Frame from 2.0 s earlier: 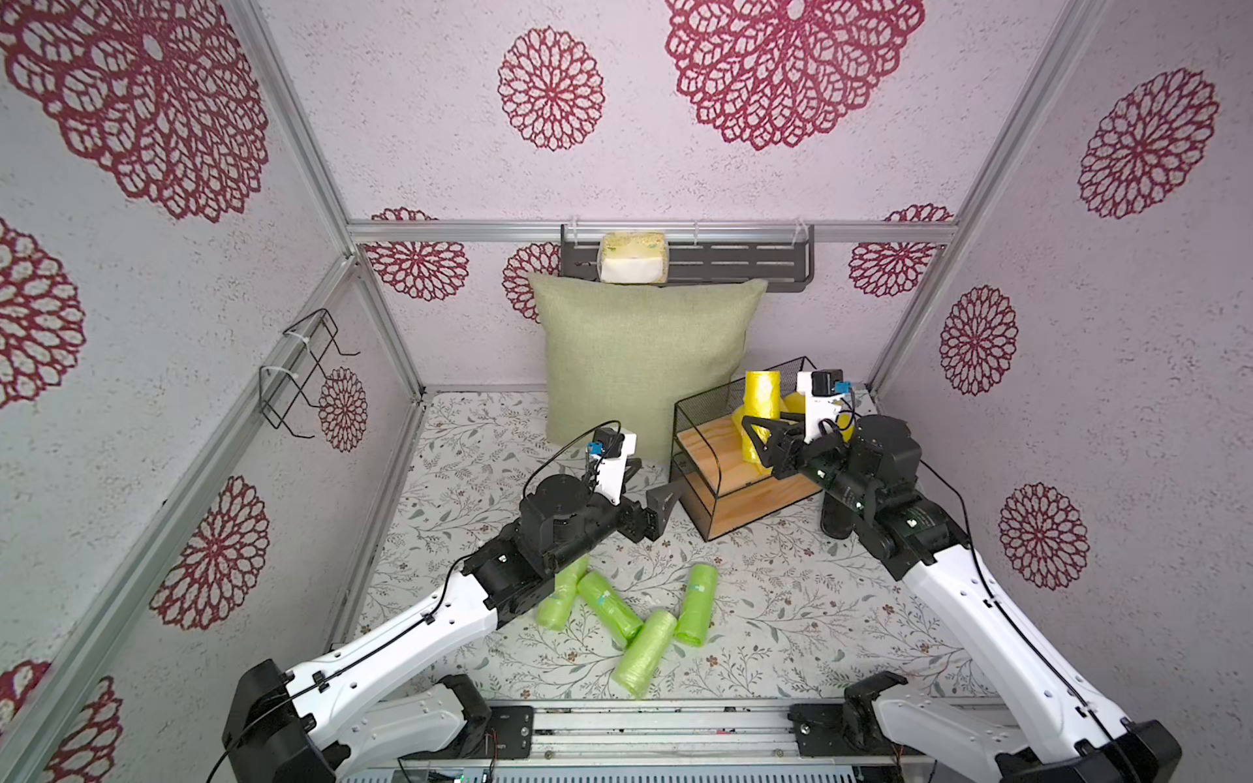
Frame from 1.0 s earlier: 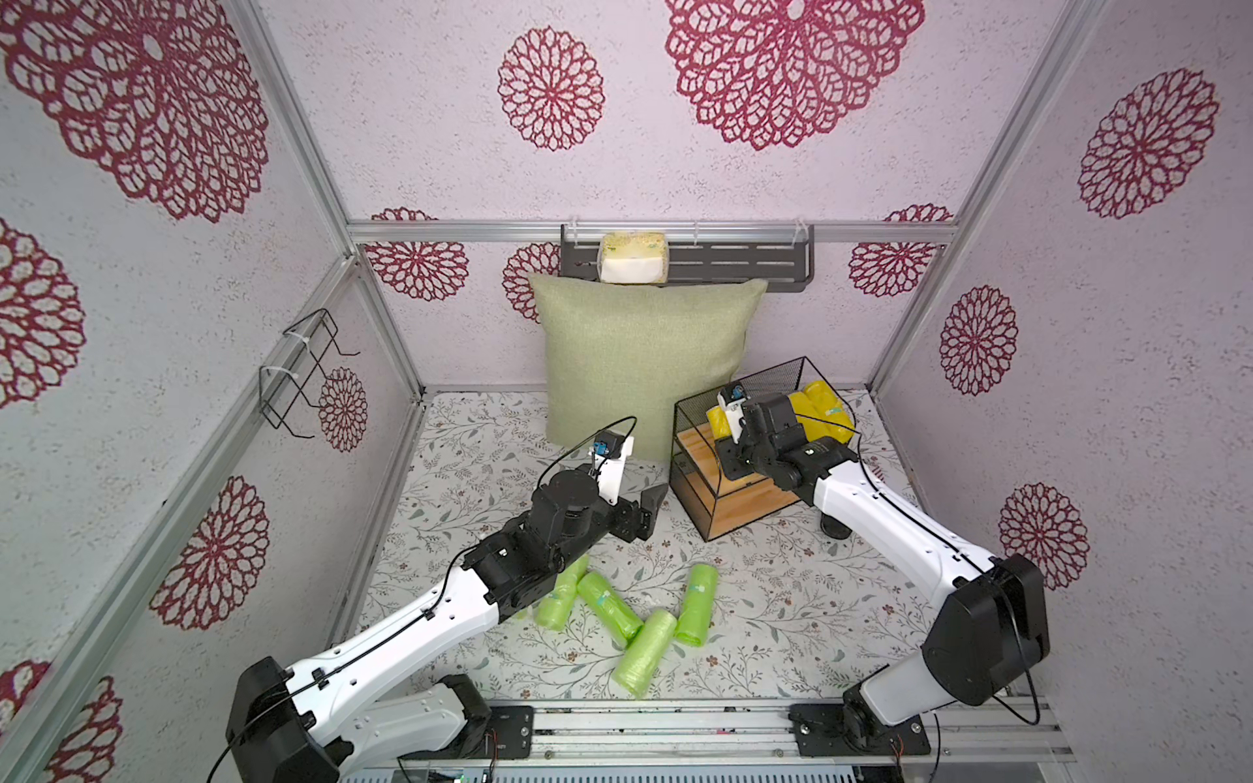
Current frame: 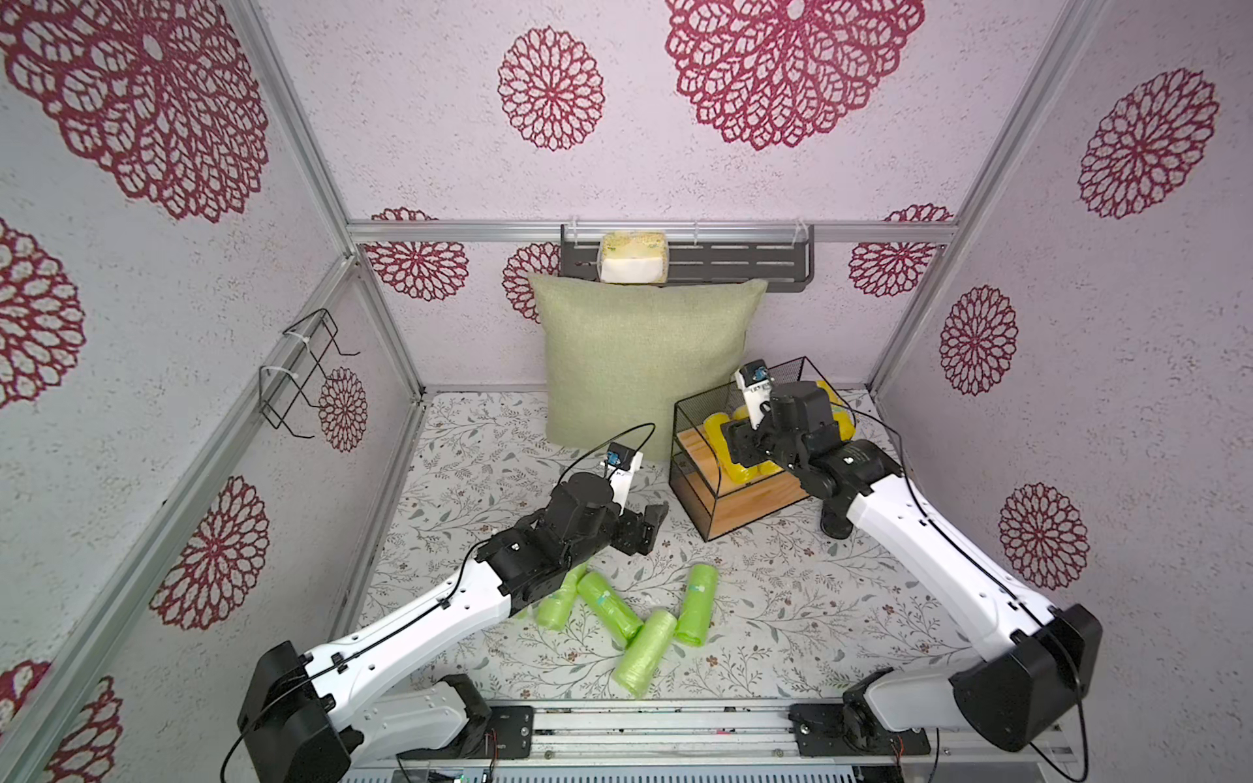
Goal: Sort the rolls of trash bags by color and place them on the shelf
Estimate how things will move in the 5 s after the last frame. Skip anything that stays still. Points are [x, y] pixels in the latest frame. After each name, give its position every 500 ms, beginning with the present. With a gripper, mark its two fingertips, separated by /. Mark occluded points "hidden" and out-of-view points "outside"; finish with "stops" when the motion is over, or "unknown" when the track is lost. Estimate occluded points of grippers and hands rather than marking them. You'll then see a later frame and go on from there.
green trash bag roll: [697, 603] [697, 603] [697, 605] [685, 579] [667, 521] [662, 498] [662, 497] [671, 504] [725, 532] [770, 511] [797, 495]
robot's left gripper: [624, 490]/[666, 509] [672, 557]/[711, 573] [687, 585]/[722, 599] [680, 572]/[699, 577] [657, 504]/[671, 498] [652, 484]/[662, 474] [654, 481]/[661, 471] [643, 485]/[658, 469] [586, 492]/[622, 479] [600, 491]/[640, 484] [609, 492]/[648, 487]
robot's right gripper: [724, 428]/[760, 415] [755, 442]/[798, 428] [764, 455]/[807, 442] [757, 482]/[797, 470] [701, 536]/[729, 520] [674, 530]/[693, 517] [665, 515]/[674, 509] [676, 516]/[682, 513] [730, 550]/[740, 548] [778, 536]/[791, 539] [805, 504]/[819, 509]

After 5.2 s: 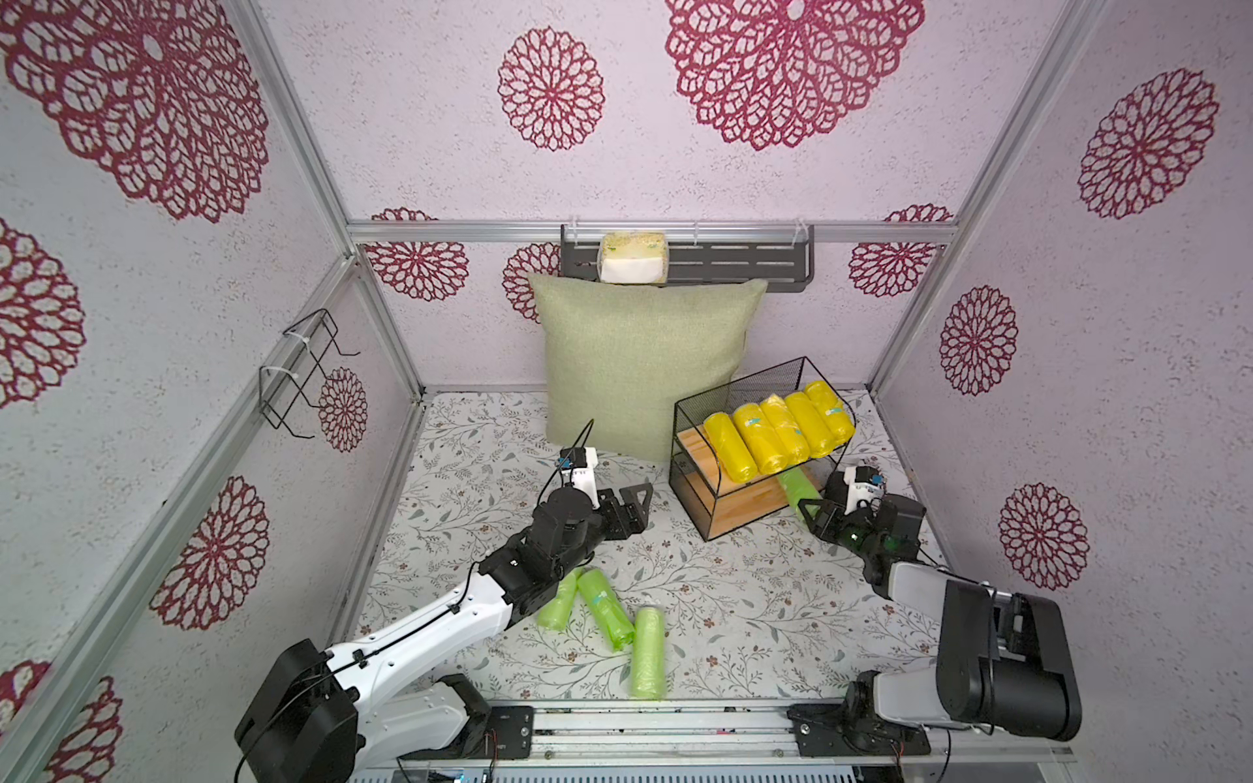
green trash bag roll: [797, 489] [795, 482] [792, 476] [781, 484] [773, 487] [770, 479] hidden hidden [781, 466] hidden hidden
robot's right gripper: [801, 502]/[813, 506] [802, 483]/[814, 488] [800, 476]/[812, 483] [807, 471]/[821, 482] [798, 494]/[815, 503] [762, 515]/[773, 523] [760, 487]/[767, 495] [778, 474]/[788, 483] [772, 478]/[781, 485] [753, 476]/[759, 482] [761, 466]/[766, 472]

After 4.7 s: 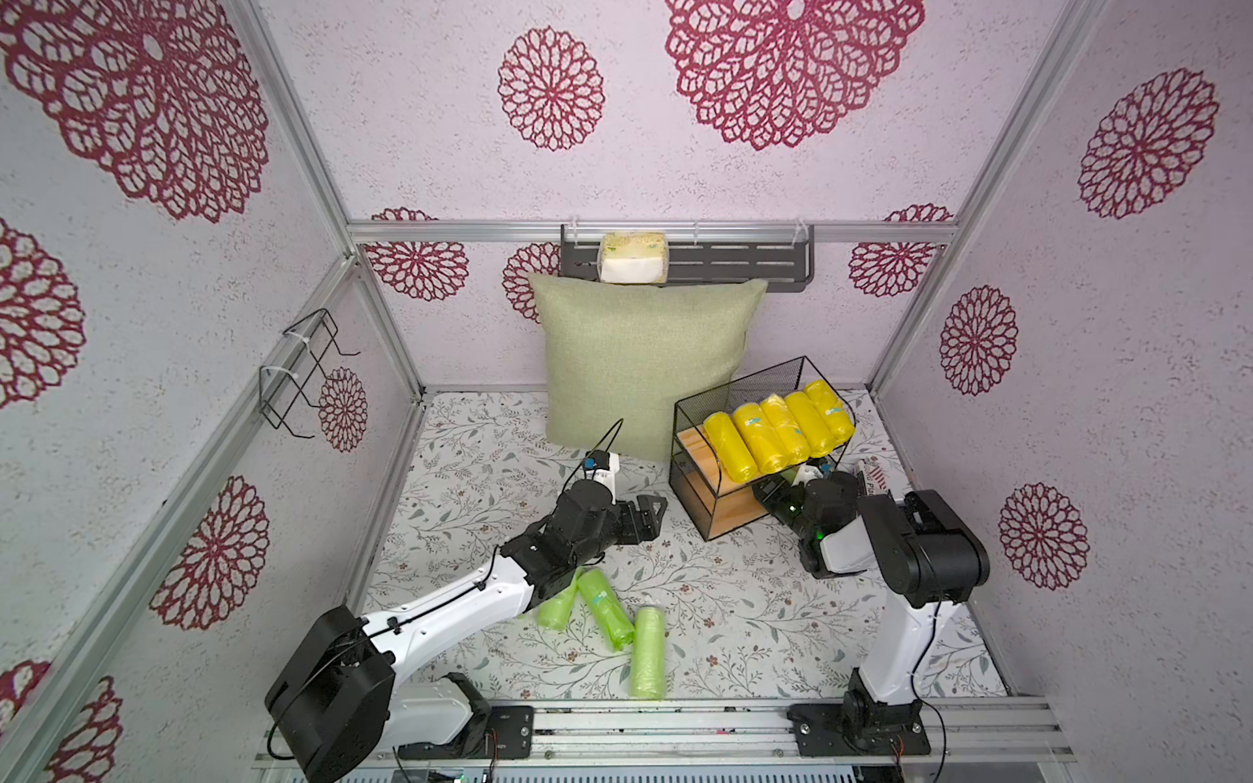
light green trash bag roll: [648, 652] [648, 652] [648, 652] [648, 652] [648, 652] [648, 652] [651, 652] [654, 625] [661, 559] [664, 520] [666, 510]
robot's left gripper: [626, 505]/[665, 502] [625, 506]/[664, 504] [624, 507]/[663, 504] [612, 515]/[653, 513] [626, 588]/[666, 599] [631, 635]/[670, 650] [633, 643]/[672, 658] [659, 622]/[684, 633] [669, 559]/[690, 562] [652, 486]/[669, 481] [651, 480]/[666, 473]
robot's right gripper: [752, 472]/[757, 478] [768, 463]/[774, 470] [778, 458]/[784, 465] [783, 466]/[789, 475] [798, 489]/[813, 497] [785, 524]/[802, 531] [783, 523]/[801, 530] [781, 526]/[799, 534] [776, 526]/[797, 531] [703, 544]/[722, 533] [661, 534]/[677, 519]

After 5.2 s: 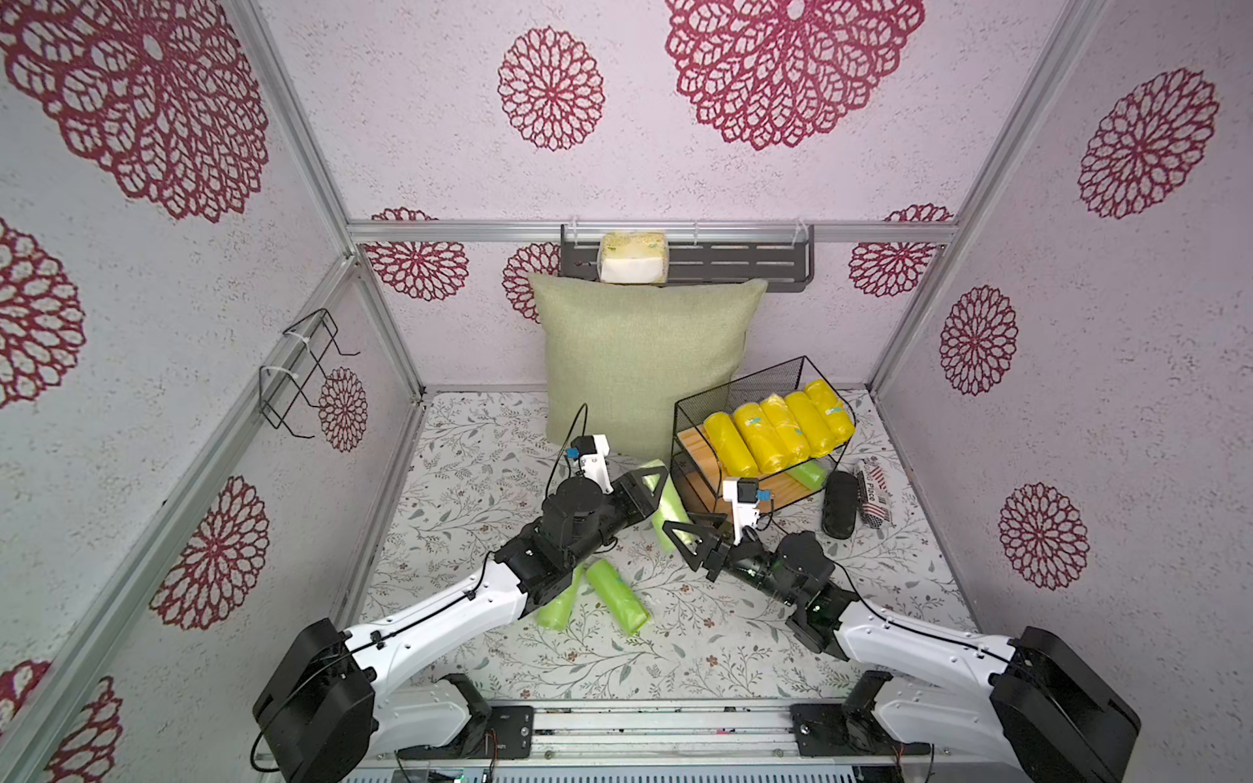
light green trash bag roll: [668, 507] [683, 512] [723, 546] [776, 523] [780, 504] [771, 489] [771, 491] [775, 489] [774, 482] [773, 473] [775, 471]
robot's left gripper: [653, 479]/[666, 472] [636, 480]/[662, 468] [596, 484]/[633, 478] [604, 490]/[642, 486] [608, 493]/[646, 490] [609, 494]/[647, 491] [611, 495]/[649, 492] [614, 499]/[652, 496] [614, 501]/[652, 498] [612, 503]/[650, 500] [593, 527]/[634, 526]
robot's right gripper: [664, 525]/[674, 516] [679, 525]/[685, 520] [728, 560]/[738, 557] [781, 530]/[793, 533] [775, 505]/[785, 508] [774, 487]/[786, 492] [787, 482]/[806, 490] [778, 518]/[795, 526] [774, 508]/[786, 516] [783, 485]/[794, 493] [794, 486]/[812, 496]

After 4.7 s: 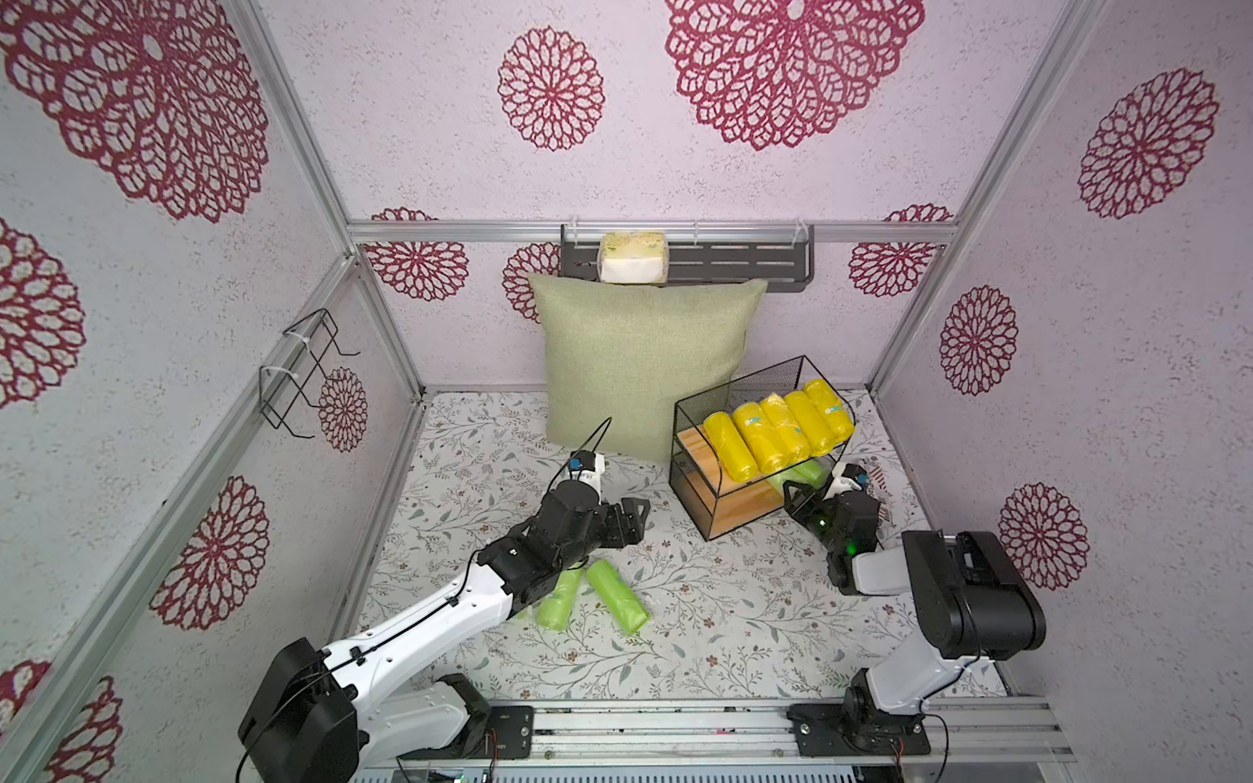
green trash bag roll: [617, 597] [617, 597] [617, 597] [623, 593] [638, 565] [656, 521] [662, 511] [677, 505] [718, 523] [745, 513] [763, 502]
robot's left gripper: [608, 506]/[648, 504] [578, 564]/[618, 560] [585, 595]/[626, 587] [614, 572]/[644, 567] [628, 551]/[648, 547] [643, 485]/[658, 476] [642, 477]/[652, 465] [622, 479]/[639, 457] [580, 484]/[615, 469] [591, 492]/[627, 481] [599, 491]/[634, 481]
robot's right gripper: [786, 483]/[798, 492] [794, 493]/[817, 501] [790, 520]/[816, 527] [777, 527]/[802, 532] [731, 548]/[753, 546] [674, 540]/[695, 530] [657, 520]/[673, 513] [672, 516]/[681, 512] [727, 541]/[739, 539] [768, 532]/[780, 534] [764, 508]/[777, 509]

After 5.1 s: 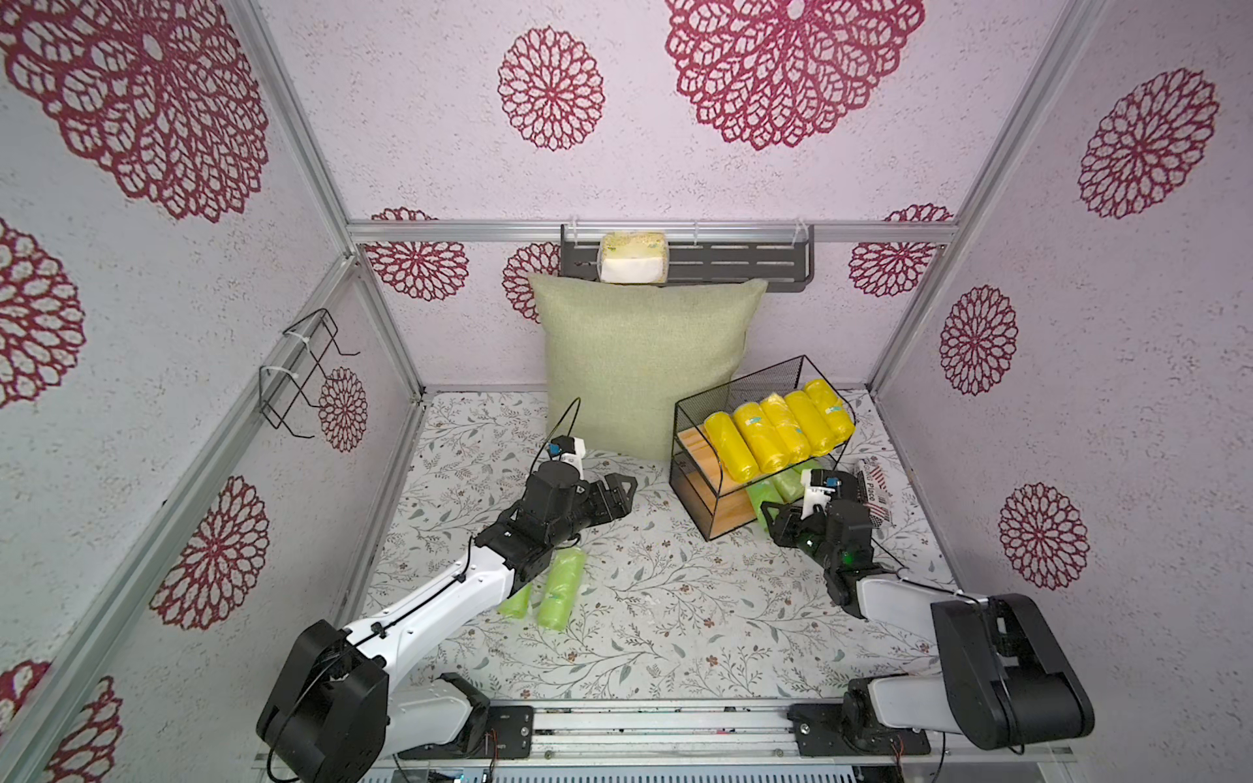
light green trash bag roll: [560, 589] [560, 589] [560, 589] [560, 589] [560, 589] [560, 589] [560, 589] [560, 589] [560, 589] [571, 582] [625, 516]
robot's left gripper: [600, 493]/[635, 482] [603, 494]/[637, 484] [605, 498]/[640, 486] [603, 498]/[638, 487] [605, 504]/[640, 494] [602, 507]/[638, 498] [572, 515]/[615, 510] [543, 529]/[588, 527] [550, 560]/[590, 560] [569, 557]/[589, 556] [615, 489]/[626, 483]
robot's right gripper: [764, 505]/[777, 507] [758, 497]/[770, 501] [769, 485]/[787, 492] [762, 517]/[779, 521] [754, 515]/[766, 521] [762, 495]/[774, 501] [773, 497]/[794, 502] [754, 523]/[780, 520] [740, 535]/[765, 532] [741, 541]/[765, 537] [675, 562]/[700, 543]

